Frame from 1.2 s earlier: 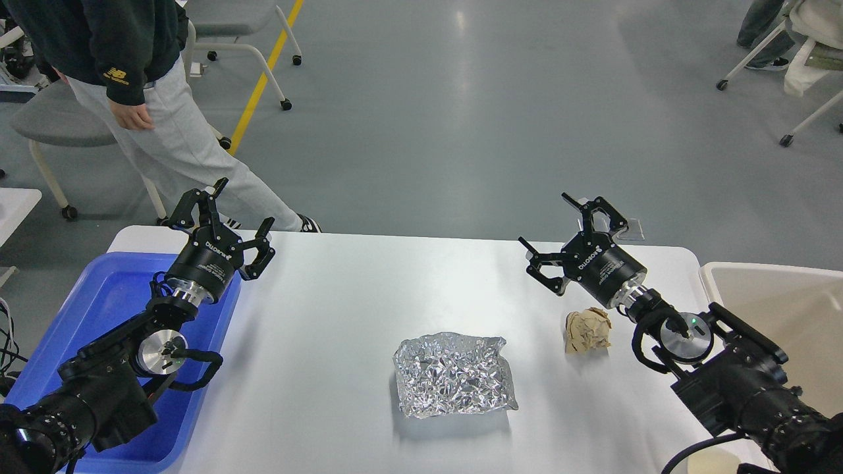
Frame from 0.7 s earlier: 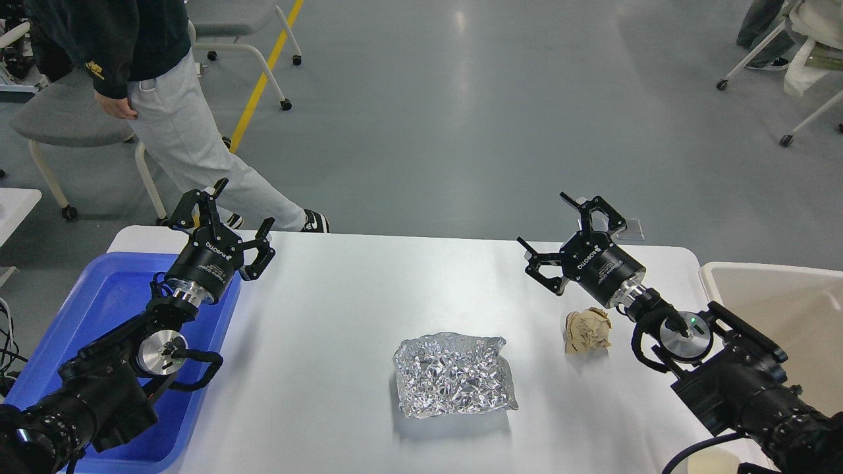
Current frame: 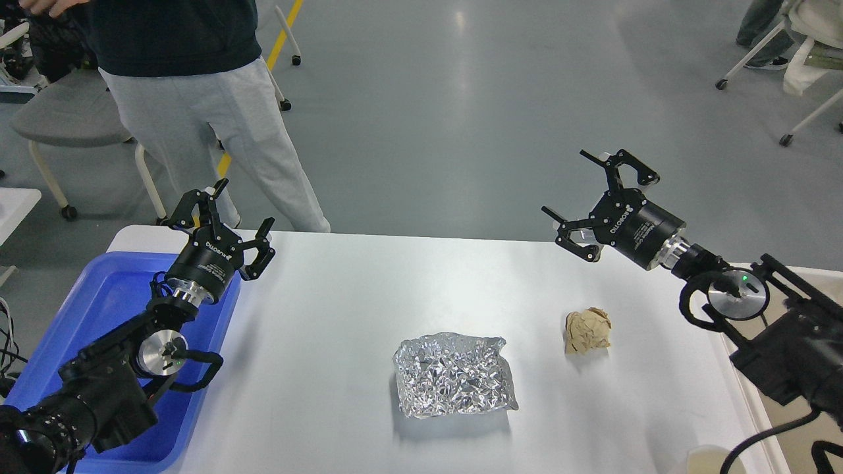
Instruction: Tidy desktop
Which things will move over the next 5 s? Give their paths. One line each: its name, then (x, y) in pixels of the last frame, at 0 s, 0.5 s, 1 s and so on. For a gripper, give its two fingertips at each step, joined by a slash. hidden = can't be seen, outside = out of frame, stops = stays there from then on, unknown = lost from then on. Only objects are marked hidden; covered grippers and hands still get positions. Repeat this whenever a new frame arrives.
robot's right gripper: (586, 152)/(549, 201) (561, 128)/(548, 189) (583, 152)/(599, 204) (650, 251)/(684, 293) (718, 348)/(768, 381) (753, 413)/(813, 445) (733, 450)/outside (709, 460)/outside (702, 460)/outside (709, 461)/outside (728, 469)/(728, 469)

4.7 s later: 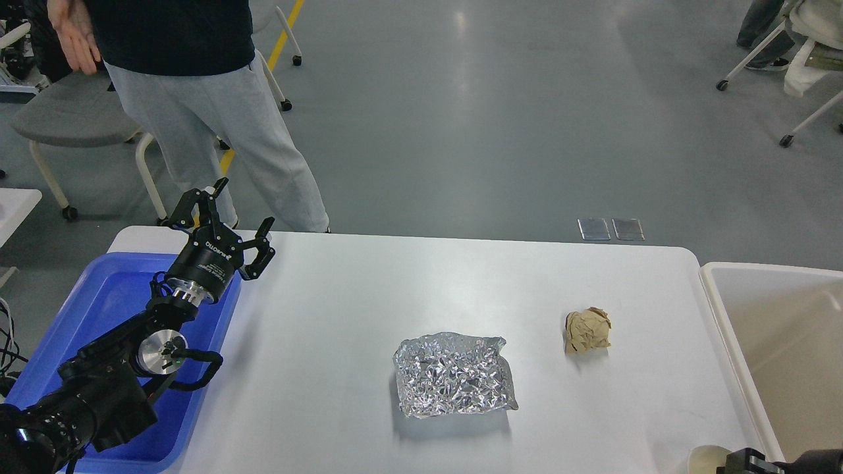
white paper cup: (707, 465) (719, 456) (763, 388) hidden hidden hidden (831, 350) (827, 373) hidden hidden hidden
robot's right gripper: (723, 468)/(723, 468) (733, 462)/(733, 462) (779, 376)/(779, 376) outside outside outside outside outside outside/(838, 427) outside/(829, 336) (761, 166)/(721, 217)

